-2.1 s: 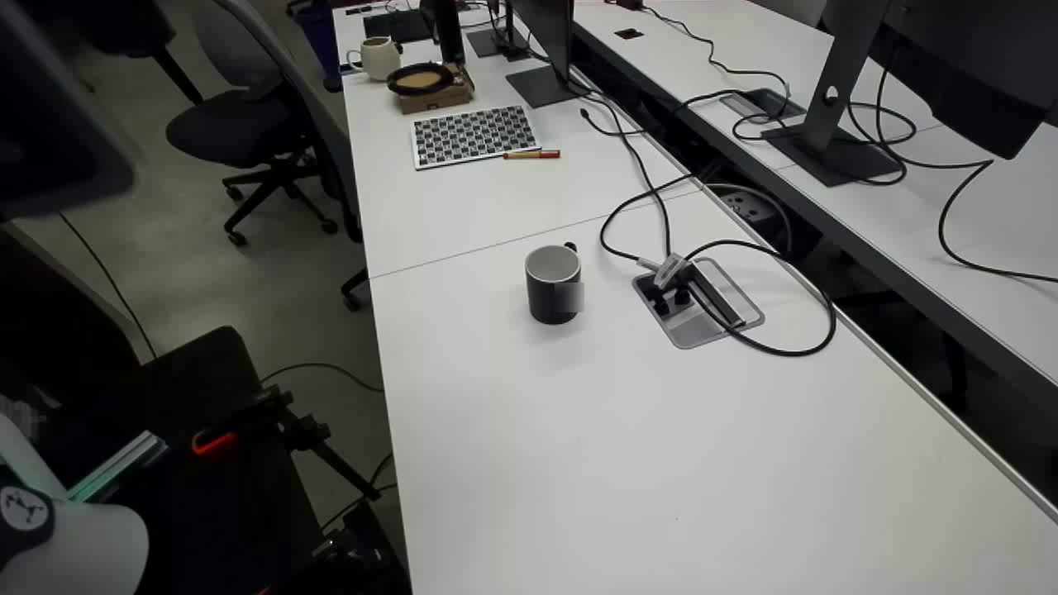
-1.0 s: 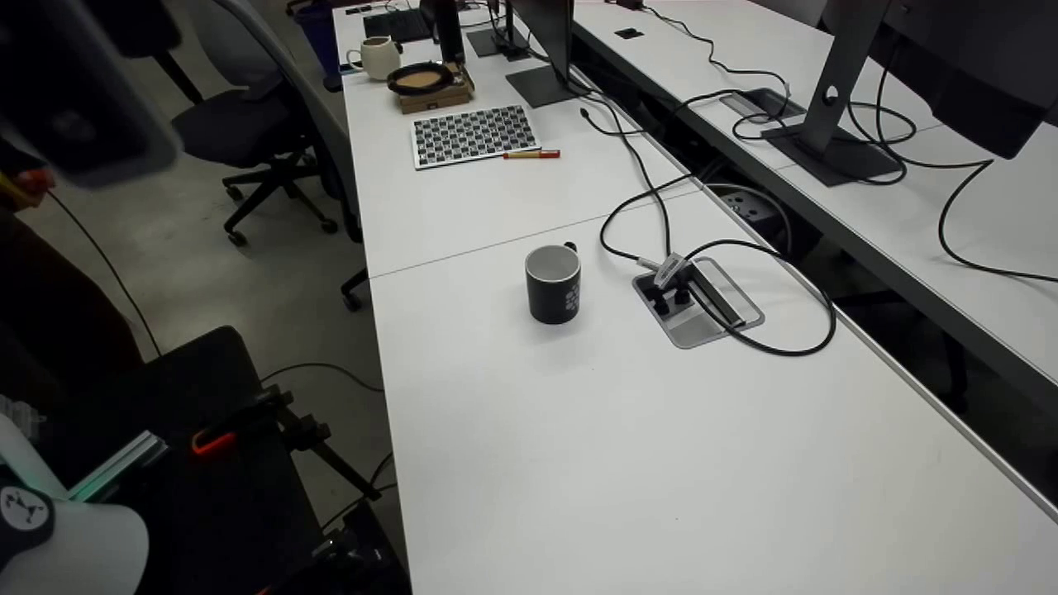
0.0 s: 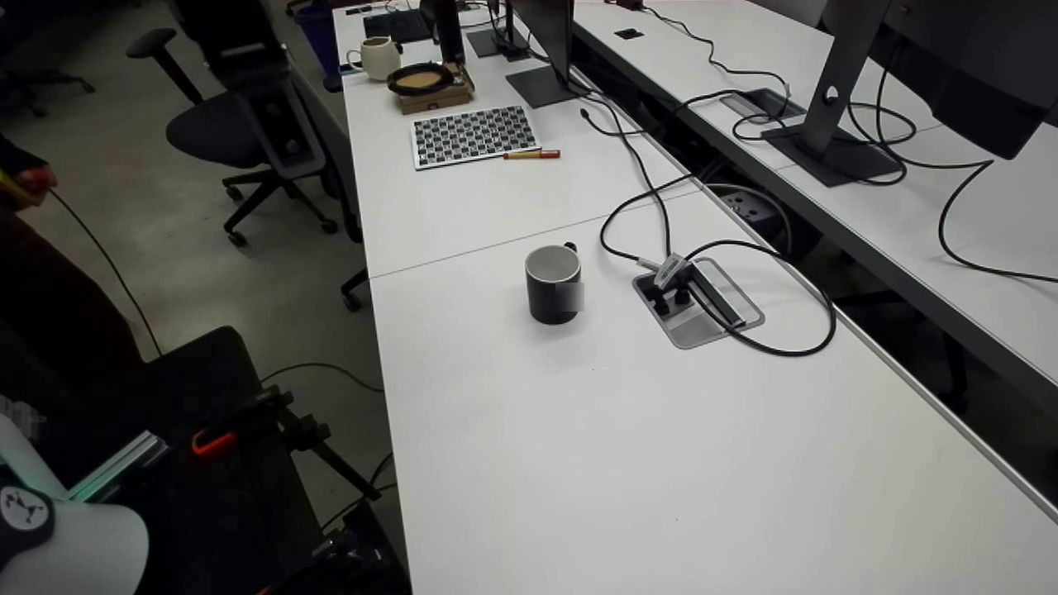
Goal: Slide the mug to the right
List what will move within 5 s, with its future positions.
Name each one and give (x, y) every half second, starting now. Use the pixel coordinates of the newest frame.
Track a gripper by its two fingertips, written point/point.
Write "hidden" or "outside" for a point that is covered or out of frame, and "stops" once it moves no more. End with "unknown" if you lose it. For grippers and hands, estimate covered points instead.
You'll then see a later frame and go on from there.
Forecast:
gripper: (310, 170)/(289, 128) (319, 183)/(290, 139) (390, 183)/(340, 157) (425, 228)/(375, 203) (426, 238)/(380, 212) (471, 240)/(427, 216) (506, 253)/(466, 229) (518, 244)/(477, 219) (544, 277)/(508, 247) (546, 279)/(509, 249) (586, 256)/(549, 226)

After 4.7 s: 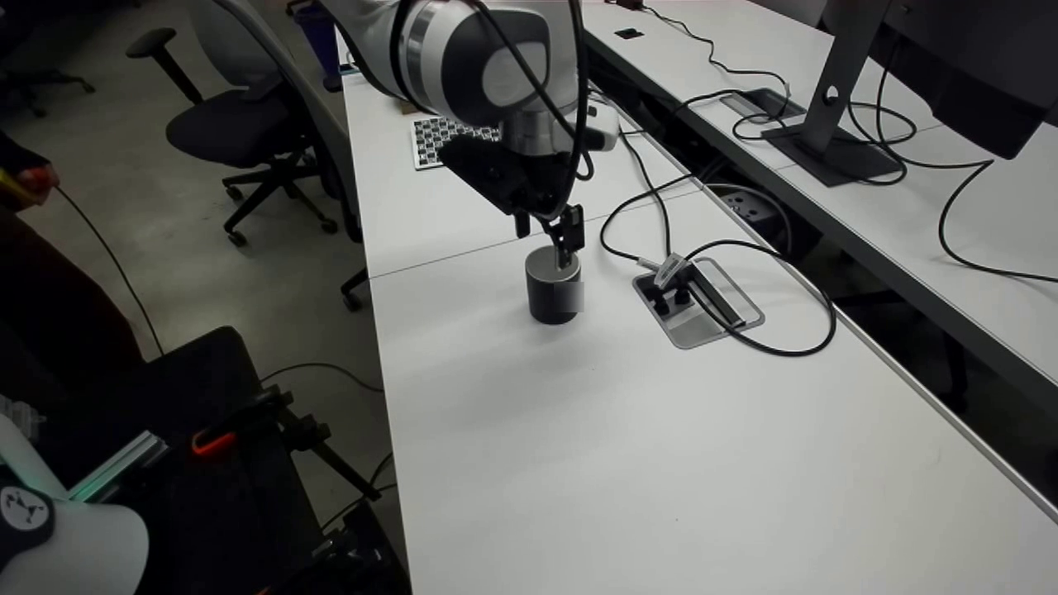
dark mug with white interior: (554, 283) (554, 283) (554, 283) (554, 283) (554, 283) (554, 283) (565, 288) (581, 297) (605, 317) (634, 344) (662, 376)
gripper: (562, 267)/(526, 238) (602, 263)/(564, 232) (601, 277)/(564, 245) (590, 289)/(555, 257) (585, 310)/(555, 279) (576, 302)/(564, 289) (578, 298)/(575, 294) (596, 314)/(593, 309) (610, 332)/(609, 326) (640, 366)/(639, 361) (665, 401)/(664, 395)

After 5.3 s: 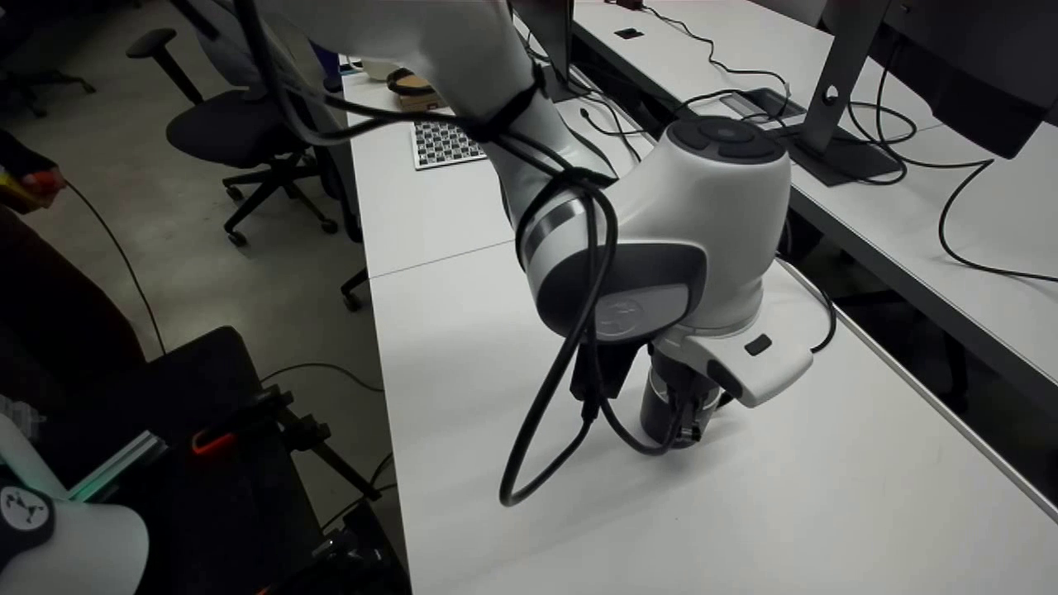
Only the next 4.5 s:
dark mug with white interior: (679, 402) (696, 428) (713, 455) (729, 480) (740, 495) stops
gripper: (680, 430)/(680, 423) (698, 469)/(699, 461) (708, 491)/(709, 483) (720, 518)/(721, 509) (730, 538)/(732, 529) (722, 555)/(729, 518) (728, 570)/(743, 489) (772, 564)/(784, 476) (832, 503)/(831, 407) (747, 328)/(720, 259)

